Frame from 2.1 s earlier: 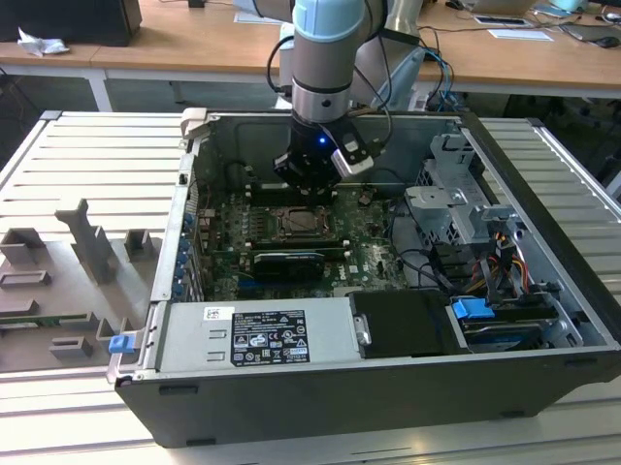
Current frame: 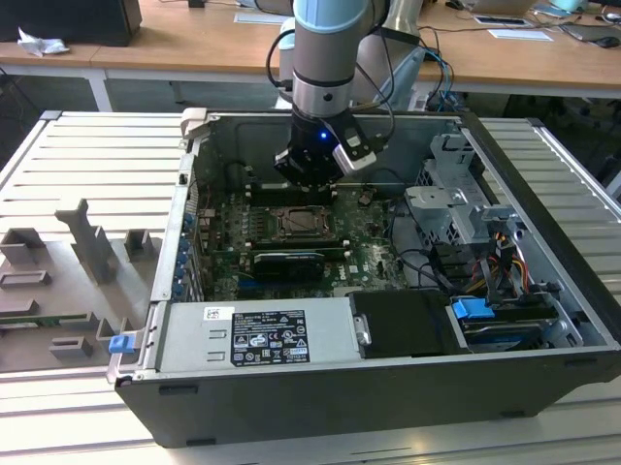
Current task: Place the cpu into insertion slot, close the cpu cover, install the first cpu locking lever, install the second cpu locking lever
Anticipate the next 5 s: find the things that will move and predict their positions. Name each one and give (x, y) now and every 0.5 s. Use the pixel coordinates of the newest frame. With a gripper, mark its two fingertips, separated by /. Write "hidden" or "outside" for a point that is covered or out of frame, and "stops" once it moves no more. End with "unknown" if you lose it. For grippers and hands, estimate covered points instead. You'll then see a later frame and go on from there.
gripper: (312, 202)/(312, 202) (313, 202)/(312, 202) (313, 204)/(312, 204) (313, 206)/(313, 206) (313, 204)/(313, 204) (314, 199)/(314, 199) (315, 204)/(315, 204) (315, 200)/(315, 200) (316, 204)/(316, 204) (317, 212)/(317, 212) (316, 215)/(316, 215)

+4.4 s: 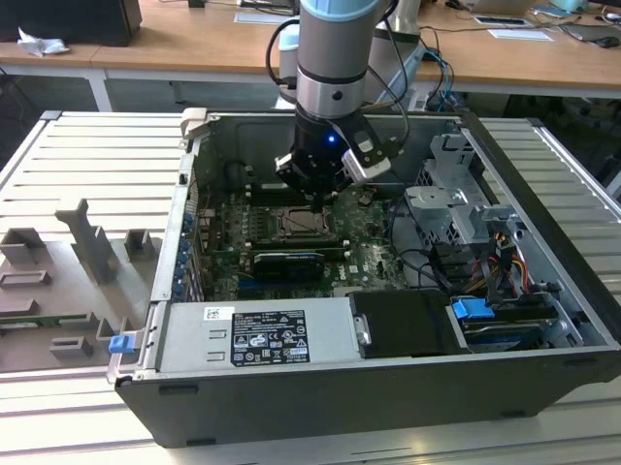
gripper: (317, 211)/(317, 211) (316, 214)/(316, 214) (317, 219)/(317, 219) (317, 226)/(316, 226) (304, 228)/(304, 228) (294, 234)/(293, 234) (292, 235)/(291, 235) (289, 236)/(289, 236) (283, 238)/(283, 238) stops

